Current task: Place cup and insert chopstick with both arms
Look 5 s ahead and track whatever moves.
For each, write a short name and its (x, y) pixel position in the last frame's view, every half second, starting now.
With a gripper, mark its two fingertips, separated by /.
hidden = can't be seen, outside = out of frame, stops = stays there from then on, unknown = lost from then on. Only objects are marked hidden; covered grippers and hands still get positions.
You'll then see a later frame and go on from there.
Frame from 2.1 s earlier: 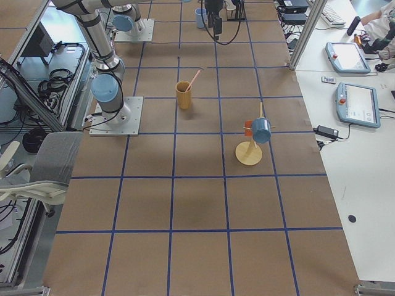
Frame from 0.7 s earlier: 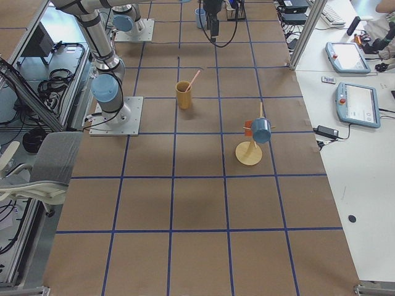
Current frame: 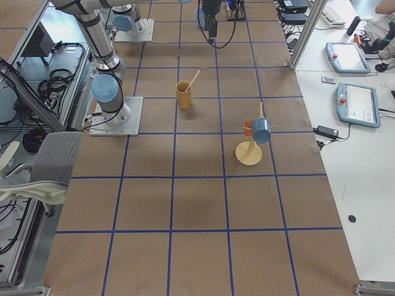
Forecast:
light blue cup: (201, 18) hidden hidden hidden hidden hidden hidden hidden hidden (218, 46) (218, 51)
left gripper: (212, 44)/(212, 41) (210, 50)/(210, 47) (208, 56)/(208, 52) (205, 64)/(205, 60) (199, 76)/(200, 72) (198, 80)/(198, 75) (197, 81)/(198, 77) (197, 80)/(198, 77) (197, 79)/(198, 76) (197, 77)/(198, 75) (198, 71)/(199, 69)

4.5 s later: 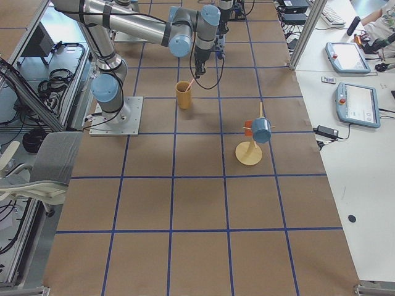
light blue cup: (218, 46) (218, 51) (218, 57) stops
pink chopstick: (190, 84) (190, 80) (189, 76) (198, 68) (209, 58) (217, 51) (218, 47) (220, 43) (220, 45) (219, 49) (222, 51)
left gripper: (197, 77)/(198, 75) (198, 71)/(199, 69) (199, 64)/(200, 62) (207, 54)/(207, 52) (217, 43)/(217, 42) (223, 35)/(223, 33) (224, 32)/(223, 30) (224, 28)/(224, 27) (224, 30)/(224, 28) (224, 36)/(224, 34) (228, 35)/(228, 32)
right gripper: (220, 39)/(223, 38) (220, 46)/(224, 45) (220, 53)/(224, 52) outside outside outside outside outside outside outside outside

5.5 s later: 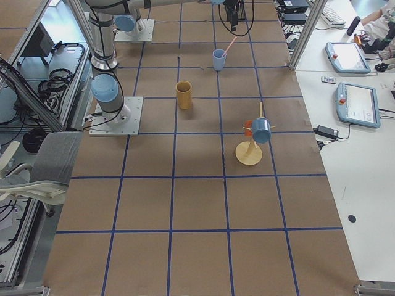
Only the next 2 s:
left gripper: (233, 31)/(233, 28) (215, 40)/(215, 36) stops

